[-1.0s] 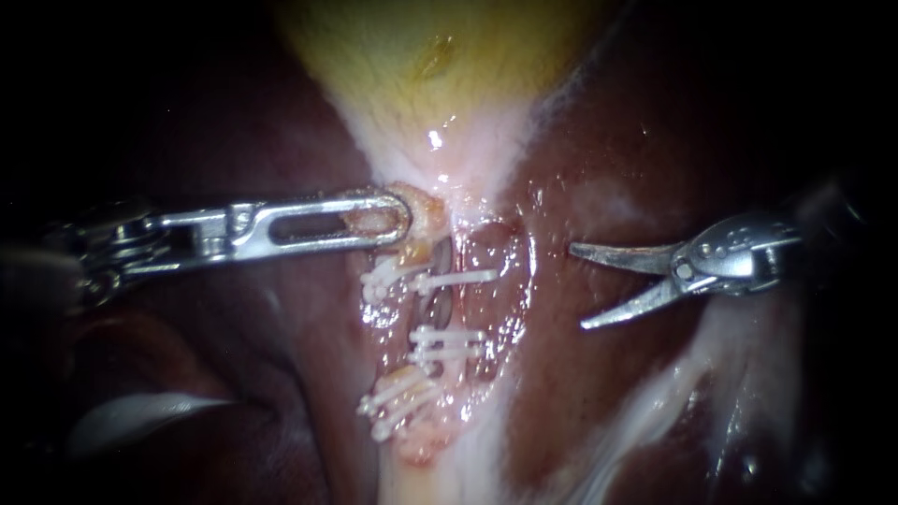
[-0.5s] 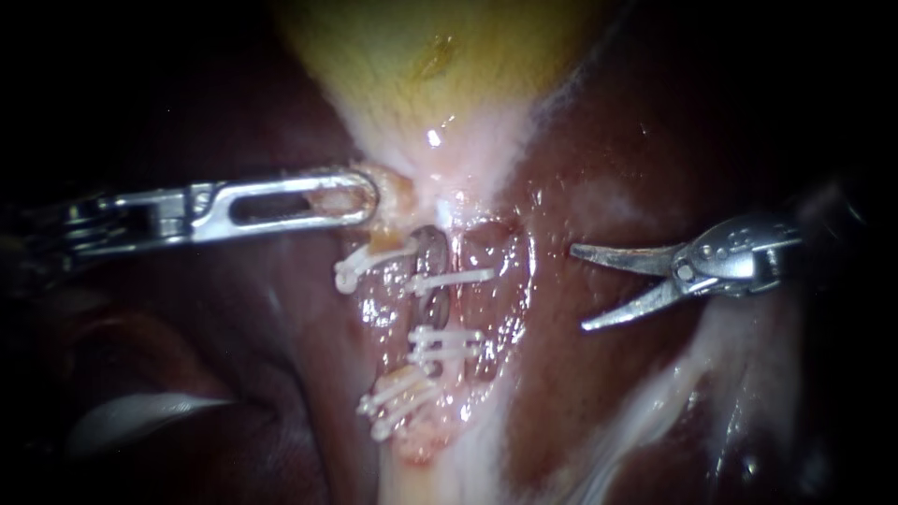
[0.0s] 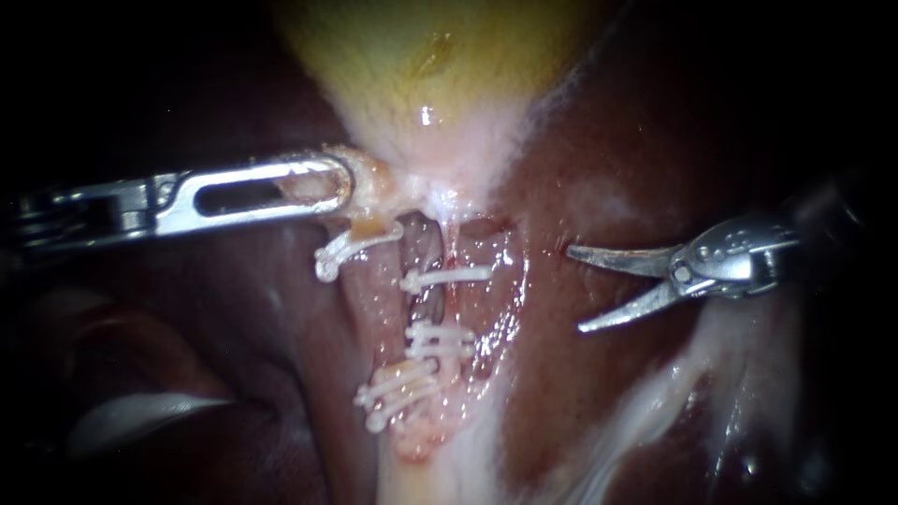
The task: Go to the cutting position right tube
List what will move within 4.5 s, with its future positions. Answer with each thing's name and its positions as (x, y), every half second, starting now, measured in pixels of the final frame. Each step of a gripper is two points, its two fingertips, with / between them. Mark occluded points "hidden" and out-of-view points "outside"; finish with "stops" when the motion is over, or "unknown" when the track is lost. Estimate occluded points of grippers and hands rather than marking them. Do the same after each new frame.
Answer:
thin reddish tube with white clips: (450, 295) (452, 295) (452, 295) (453, 296) (453, 296) (450, 296) (436, 296) (432, 294) stops
right gripper: (567, 251)/(578, 328) (539, 254)/(533, 328) (517, 266)/(511, 329) (495, 278)/(488, 329) (473, 288)/(462, 327) (452, 297)/(432, 335) (427, 302)/(412, 340) (395, 298)/(389, 337) (363, 294)/(366, 334) (344, 292)/(352, 332)

